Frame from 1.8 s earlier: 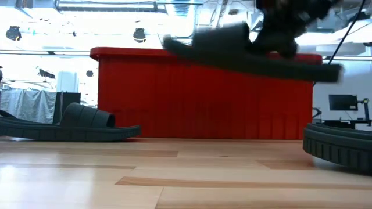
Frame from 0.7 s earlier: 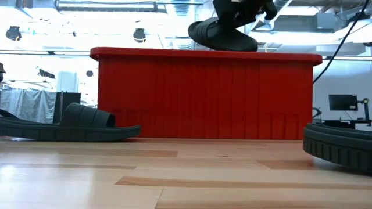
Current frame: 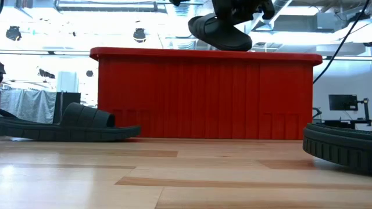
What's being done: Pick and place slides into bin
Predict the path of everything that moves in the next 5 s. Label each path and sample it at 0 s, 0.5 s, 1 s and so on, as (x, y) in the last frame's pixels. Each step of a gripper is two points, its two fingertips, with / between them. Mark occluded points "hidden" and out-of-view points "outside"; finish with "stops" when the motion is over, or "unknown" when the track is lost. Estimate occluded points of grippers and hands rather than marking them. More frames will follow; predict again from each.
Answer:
black slide sandal: (220, 33) (220, 32) (219, 28) (216, 16) (213, 12) (212, 11) (211, 11) (210, 10) (209, 8) (208, 11) (205, 14)
robot's left gripper: outside (185, 4)/(187, 6) outside outside outside outside outside outside outside stops
robot's right gripper: (229, 24)/(229, 24) (229, 24)/(229, 24) (228, 13)/(228, 13) (225, 3)/(225, 3) outside outside outside outside outside outside outside

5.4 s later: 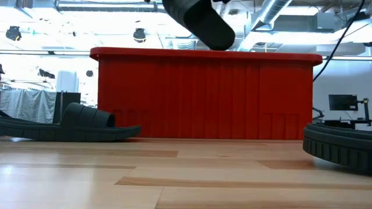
black slide sandal: (199, 19) (176, 33) (156, 49) (149, 59) (144, 67) hidden hidden hidden hidden hidden hidden
robot's left gripper: outside (158, 15)/(158, 14) (145, 20)/(144, 20) (138, 33)/(137, 33) (142, 49)/(141, 48) (142, 56)/(141, 56) (142, 57)/(141, 57) (142, 58)/(141, 57) (143, 73)/(142, 74) stops
robot's right gripper: outside outside (248, 5)/(254, 3) (245, 12)/(251, 10) (245, 14)/(250, 13) (244, 22)/(249, 21) stops

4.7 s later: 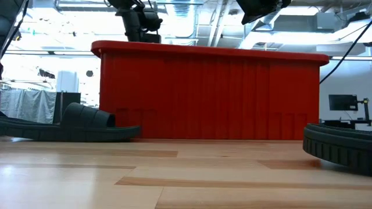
robot's left gripper: (145, 73)/(144, 74) (145, 74)/(143, 74) (143, 74)/(142, 74) (147, 68)/(146, 68) (139, 8)/(141, 5) (110, 5)/(110, 0) (82, 44)/(78, 39) (53, 70)/(45, 64) (39, 81)/(29, 74) (34, 83)/(23, 75) (30, 84)/(19, 77)
robot's right gripper: (243, 23)/(248, 22) (243, 23)/(248, 22) (243, 23)/(248, 22) (243, 23)/(248, 22) (239, 23)/(244, 22) (237, 15)/(241, 15) (235, 6)/(239, 7) outside/(238, 1) outside outside outside

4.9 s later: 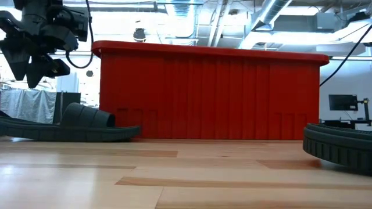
robot's left gripper: (30, 85)/(19, 78) (35, 62)/(28, 52) (32, 57)/(33, 47) (51, 65)/(59, 59) (53, 73)/(59, 65) (24, 90)/(30, 86) (36, 94)/(40, 90) (72, 82)/(78, 74) (72, 89)/(80, 81) (60, 101)/(68, 95) (59, 116)/(66, 111)

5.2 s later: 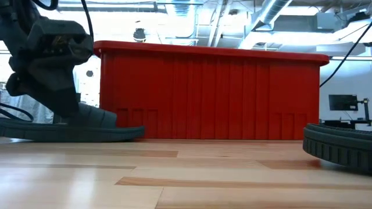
black slide sandal: (71, 127) (73, 127) (74, 127) (75, 126) (75, 113) (73, 80) (82, 42) (106, 16) (129, 1) (147, 3) (165, 4)
robot's left gripper: (67, 115)/(73, 110) (75, 124)/(81, 122) (79, 117)/(82, 117) (83, 126)/(87, 126) (86, 126)/(86, 126) (54, 98)/(54, 98) (101, 12)/(101, 12) outside outside outside outside

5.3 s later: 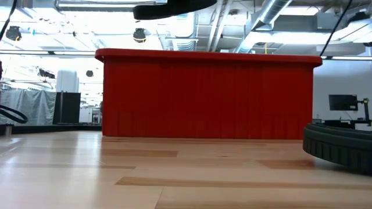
black slide sandal: (176, 5) (176, 5) (181, 5) (180, 6) (179, 5) (185, 11) (212, 40) (217, 43) (217, 66) hidden hidden
robot's right gripper: outside outside (207, 2)/(213, 6) (205, 8)/(205, 9) (205, 9)/(206, 9) (210, 12)/(210, 12) (228, 14)/(228, 14) (224, 13)/(224, 13) (218, 50)/(218, 50) (216, 68)/(216, 68) (210, 86)/(210, 86)

